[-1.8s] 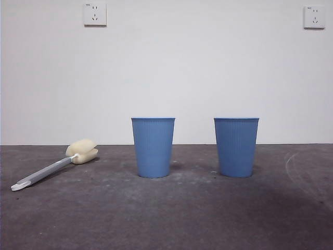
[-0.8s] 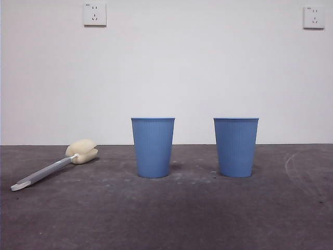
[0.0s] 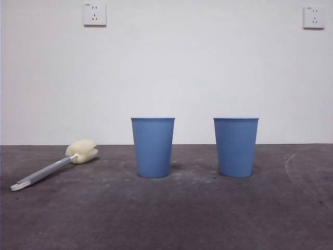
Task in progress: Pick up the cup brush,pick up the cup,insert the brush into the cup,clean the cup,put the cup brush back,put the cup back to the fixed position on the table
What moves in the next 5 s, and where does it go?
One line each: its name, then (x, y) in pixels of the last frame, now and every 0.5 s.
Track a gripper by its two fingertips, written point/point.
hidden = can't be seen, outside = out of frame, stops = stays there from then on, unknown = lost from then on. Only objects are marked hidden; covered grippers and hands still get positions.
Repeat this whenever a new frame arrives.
cup brush with cream sponge head and gray handle: (59, 164) (59, 164) (59, 164) (59, 164) (61, 163) (63, 90) hidden hidden hidden hidden hidden
left gripper: outside (5, 117)/(50, 109) (10, 152)/(54, 151) (14, 180)/(52, 184) (22, 180)/(37, 182) (28, 104)/(37, 105) outside outside outside outside outside
right gripper: outside outside outside outside outside outside (308, 29)/(332, 47) (269, 89)/(308, 100) (236, 141)/(281, 146) (219, 156)/(260, 158) (216, 154)/(249, 156)

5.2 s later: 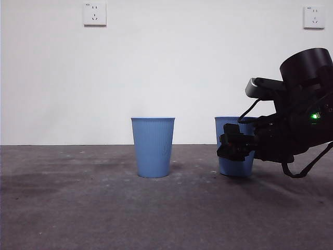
cup brush with cream sponge head and gray handle: hidden hidden (79, 11) (105, 37) (139, 82) (160, 123) (151, 127) (87, 88) (88, 80) (114, 95) (159, 126)
blue ribbed plastic cup: (237, 145) (238, 145) (279, 106) (307, 116) (295, 116) (262, 134) (256, 145) (252, 141) (270, 138) (251, 121) (245, 119)
left gripper: outside outside outside outside outside (47, 110)/(36, 115) (54, 122)/(43, 127) outside outside outside (56, 127)/(46, 132)
right gripper: (218, 153)/(247, 155) (220, 154)/(249, 154) (275, 123)/(298, 114) (332, 148)/(332, 134) (327, 151)/(327, 135) (293, 166)/(294, 149) (284, 179)/(284, 161) (278, 175)/(280, 157) (291, 167)/(293, 151) (269, 152)/(275, 137) (263, 150)/(270, 135)

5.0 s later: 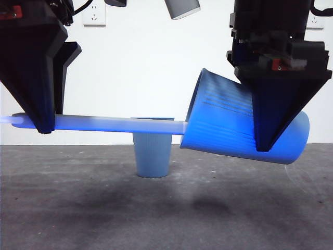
cup brush with cream sponge head and gray handle: (161, 127) (110, 90) (74, 27) (60, 43) (57, 107) (60, 152) (56, 165) (56, 168) stops
blue ribbed plastic cup: (245, 119) (226, 115) (195, 74) hidden hidden hidden hidden hidden hidden (237, 6) (253, 63)
left gripper: (56, 127)/(46, 132) (0, 69)/(0, 72) outside outside (22, 121)/(31, 123) (29, 166)/(38, 168) (24, 180)/(37, 182) (18, 183)/(40, 185) (2, 159)/(47, 153) (1, 95)/(40, 81) (0, 34)/(14, 21)
right gripper: (263, 150)/(270, 135) (242, 147)/(252, 133) (199, 102)/(220, 89) outside outside outside outside outside outside outside (233, 80)/(267, 78)

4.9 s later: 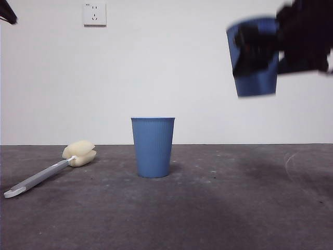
blue ribbed plastic cup: (254, 56) (246, 115) (242, 145) (240, 147) stops
left gripper: (0, 34)/(15, 22) (0, 32)/(11, 18) (0, 32)/(10, 18) (0, 33)/(10, 20) (0, 36)/(9, 23) (0, 42)/(9, 29) (0, 40)/(12, 22) (0, 44)/(10, 25) (0, 31)/(19, 13) (0, 32)/(26, 15) outside
right gripper: (234, 73)/(268, 71) (227, 127)/(257, 126) (225, 155)/(254, 154) (222, 156)/(251, 156) (232, 150)/(262, 151) (256, 133)/(291, 139) outside outside outside outside outside

